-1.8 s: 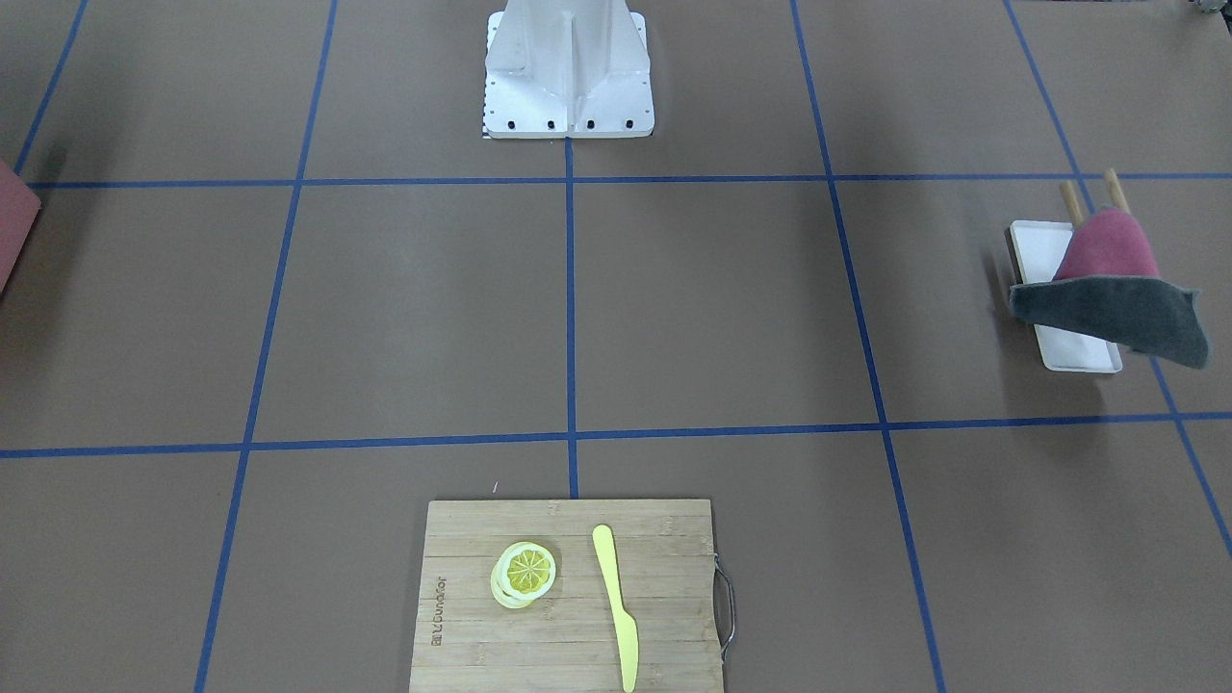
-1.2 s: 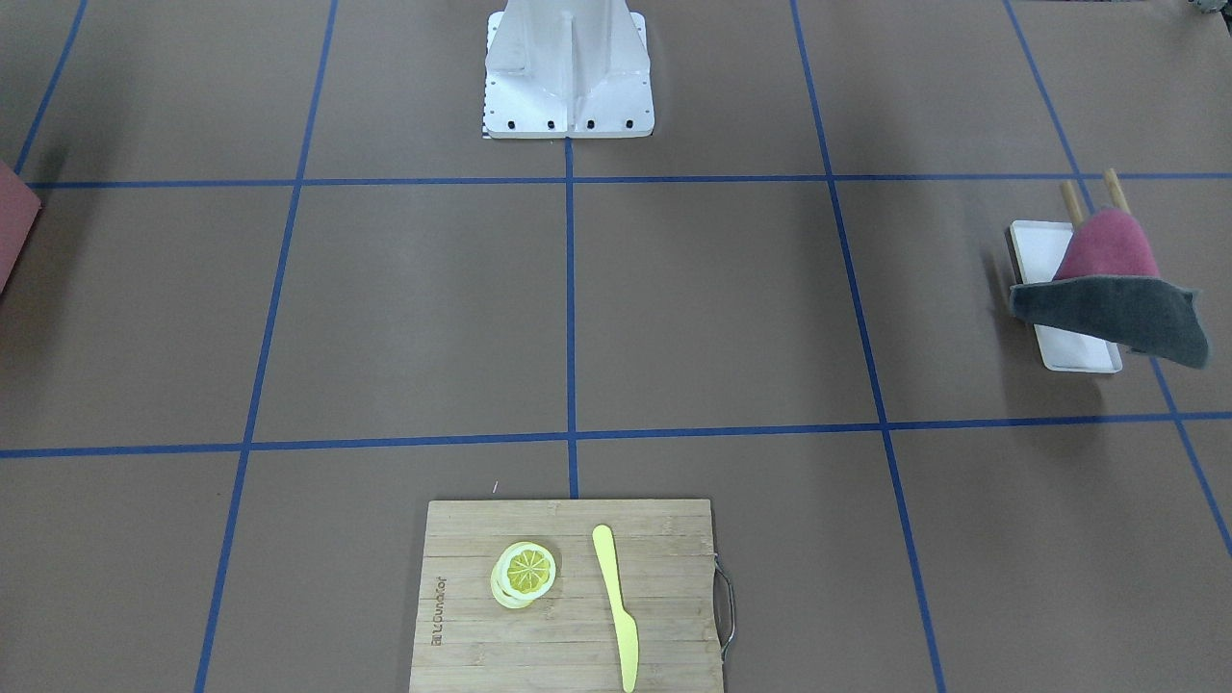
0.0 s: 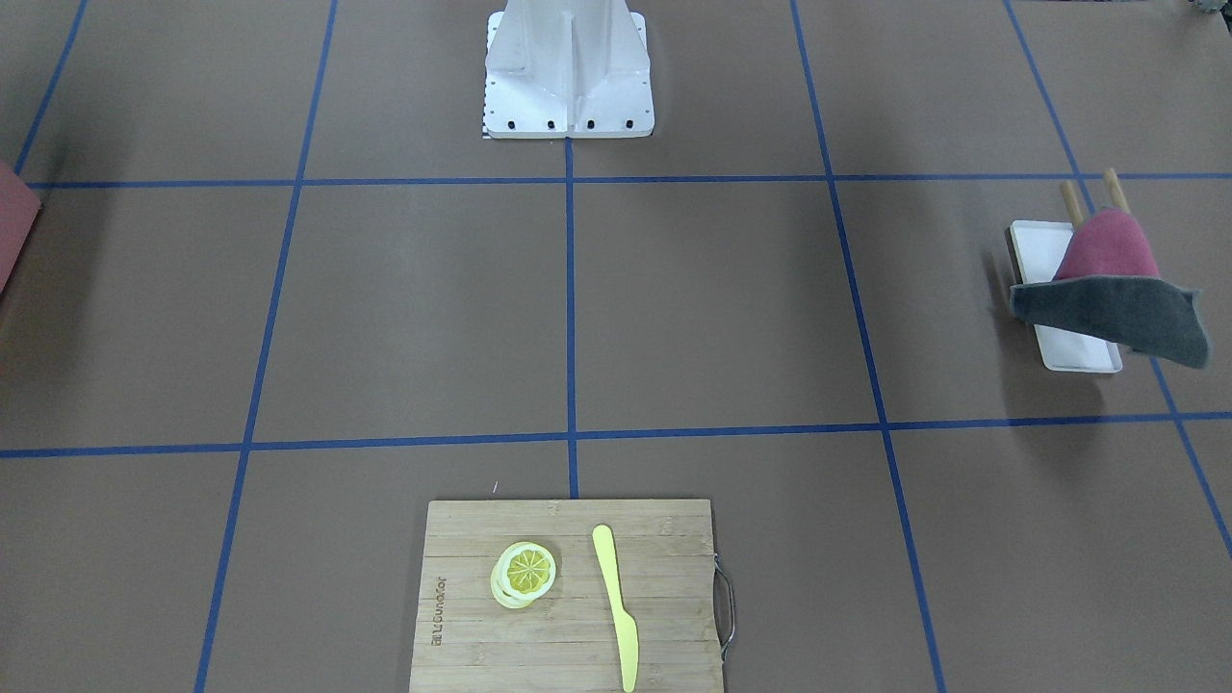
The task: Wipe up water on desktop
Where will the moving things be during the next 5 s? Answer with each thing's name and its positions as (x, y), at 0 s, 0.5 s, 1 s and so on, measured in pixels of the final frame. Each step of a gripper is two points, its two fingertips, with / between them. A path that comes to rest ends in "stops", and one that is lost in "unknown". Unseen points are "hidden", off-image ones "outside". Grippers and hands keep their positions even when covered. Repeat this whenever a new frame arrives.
robot's left gripper: outside outside outside outside outside outside/(1194, 290) (1217, 298)/(1175, 285) (1218, 309)/(1176, 297) (1204, 312)/(1171, 301) (1190, 308)/(1164, 299) (1190, 308)/(1162, 298)

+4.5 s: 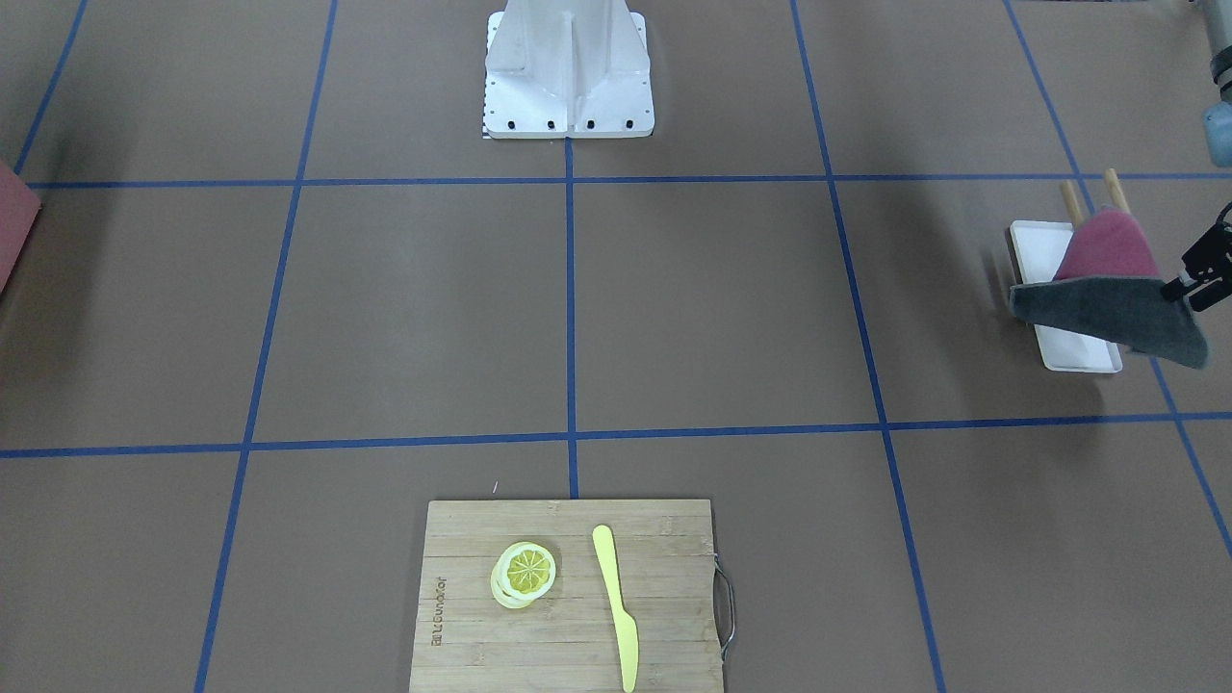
grey and pink cloth: (1111, 293) (1110, 293) (1109, 293) (1111, 292) (1118, 289) (1142, 281) (1082, 293) (998, 310) (914, 327) (819, 313) (720, 289)
robot's left gripper: (1190, 308)/(1164, 299) (1190, 307)/(1162, 297) (1184, 311)/(1159, 301) (1159, 301)/(1158, 300) (1157, 286)/(1156, 285) (1183, 264)/(1181, 263) (1152, 281)/(1151, 280) (1018, 313)/(1016, 312) (925, 316)/(923, 315) (810, 303)/(809, 302) (702, 282)/(700, 282)
robot's right gripper: outside outside outside outside outside outside outside outside (34, 221)/outside (277, 249)/(198, 263) (436, 222)/(353, 247)

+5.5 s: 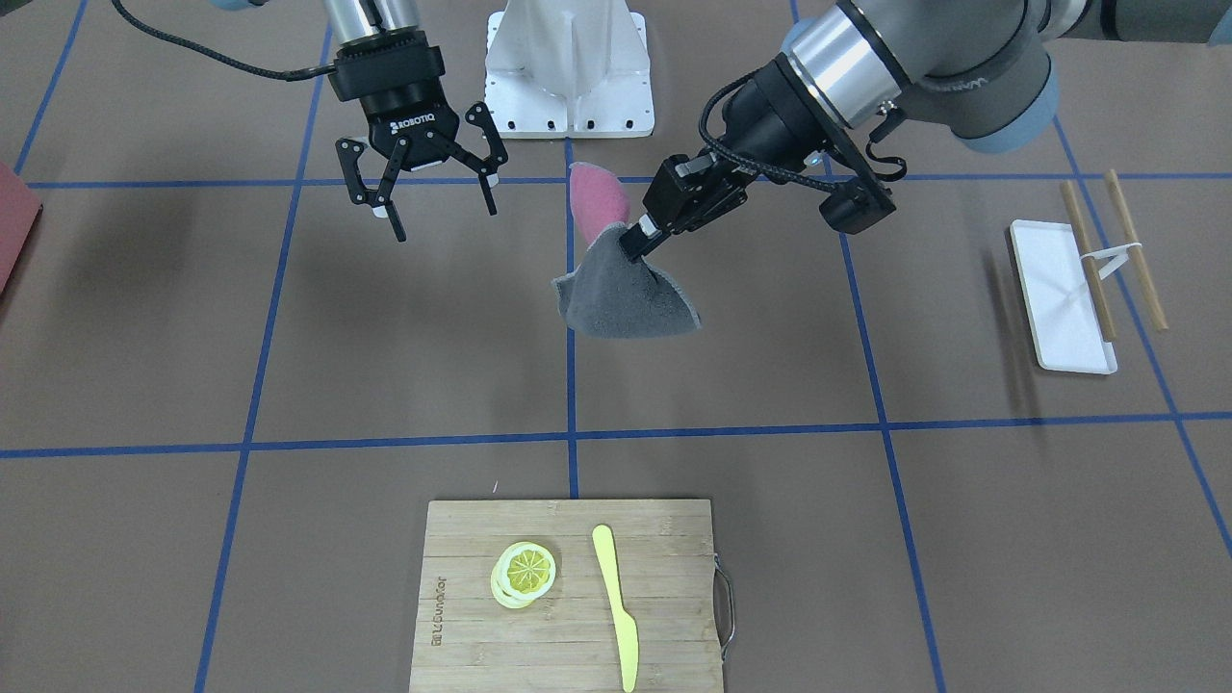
grey and pink cloth: (622, 266) (592, 239) (582, 223) (566, 199) (551, 176) (546, 171) (543, 169) (550, 176) (557, 183) (549, 214) (538, 253)
robot's left gripper: (627, 251)/(625, 251) (597, 224)/(595, 223) (581, 198)/(580, 197) (559, 163)/(557, 163) (548, 152)/(546, 151) (545, 145)/(543, 144) (546, 141)/(544, 141) (551, 145)/(549, 144) (571, 165)/(569, 164) (599, 189)/(594, 187) (684, 233)/(648, 218)
robot's right gripper: (492, 215)/(408, 240) (522, 209)/(439, 230) (538, 201)/(455, 223) (543, 200)/(461, 222) (540, 205)/(472, 224) (524, 216)/(491, 225) (508, 220)/(506, 221) stops

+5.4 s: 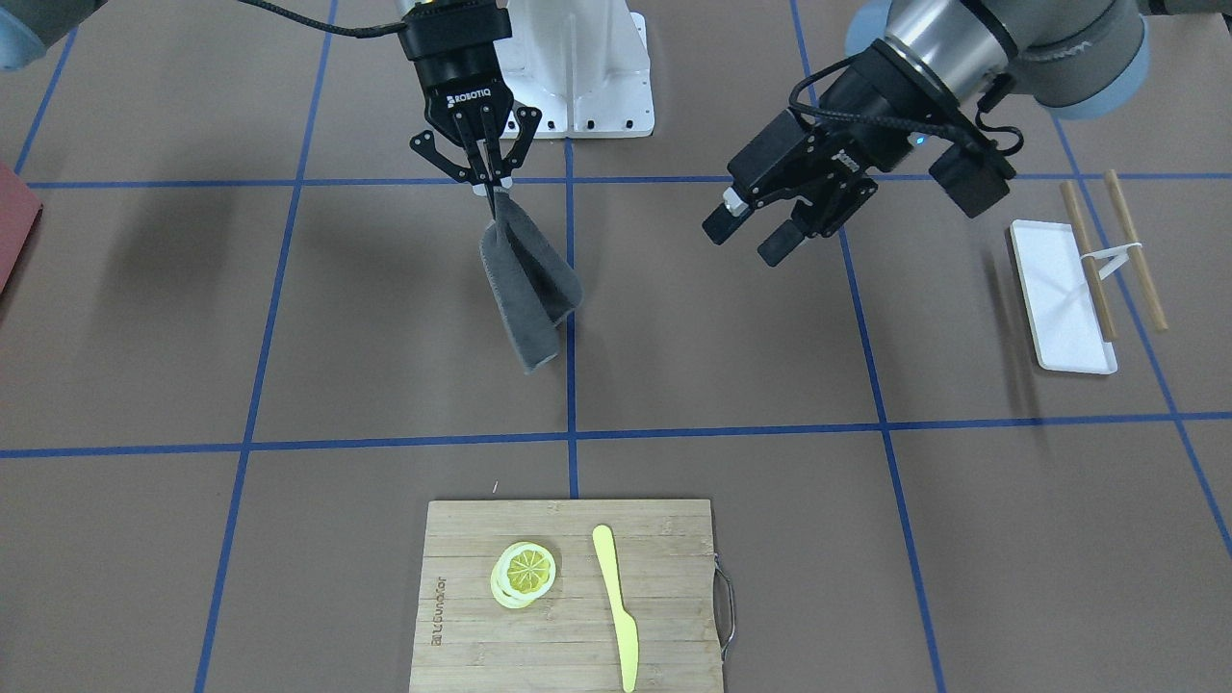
grey and pink cloth: (529, 281) (505, 299) (480, 318) (467, 324) (456, 327) (436, 339) (415, 352) (394, 366) (363, 381) (329, 396) (387, 391)
robot's left gripper: (765, 261)/(714, 239) (919, 314)/(852, 298) (1106, 347)/(1019, 325) outside/(1189, 304) outside outside outside stops
robot's right gripper: (505, 219)/(503, 220) (478, 239)/(476, 239) (453, 254)/(451, 255) (433, 265)/(431, 266) (427, 268)/(425, 268) (394, 258)/(392, 259) (352, 274)/(351, 274) (323, 336)/(322, 335) (270, 385)/(269, 385) (192, 392)/(190, 392) (318, 409)/(316, 409)

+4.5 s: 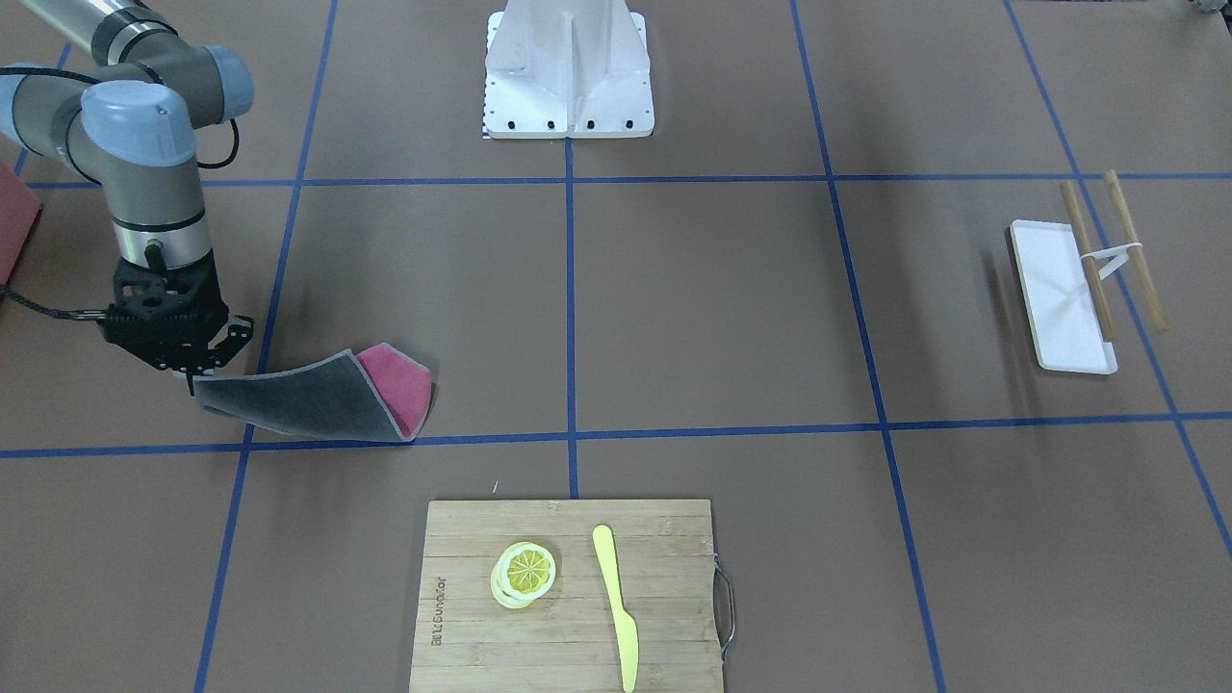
grey and pink cloth: (327, 397) (391, 391) (455, 385) (518, 379) (516, 380) (506, 382) (390, 394) (298, 404) (369, 403) (438, 401) (500, 393)
robot's right gripper: (192, 392)/(190, 392) (333, 410)/(331, 410) (485, 373)/(484, 373) (589, 347)/(587, 347) (591, 353)/(589, 352) (449, 370)/(448, 370) (269, 383)/(268, 383) (181, 389)/(179, 389) (373, 402)/(372, 402) (534, 348)/(533, 348) (610, 329)/(609, 329)

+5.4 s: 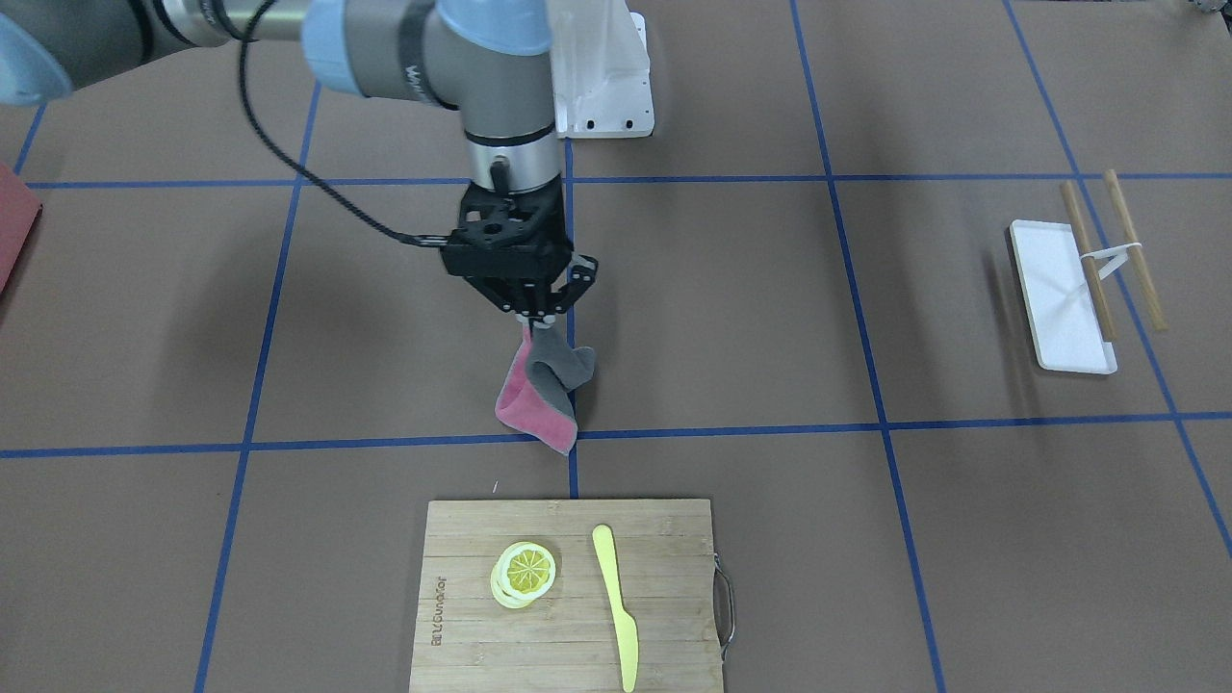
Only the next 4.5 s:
grey and pink cloth: (545, 387) (335, 351) (141, 318) hidden hidden hidden hidden hidden hidden hidden
robot's right gripper: (541, 341)/(540, 341) (285, 321)/(283, 321) (33, 248)/(31, 248) outside outside outside outside outside outside outside

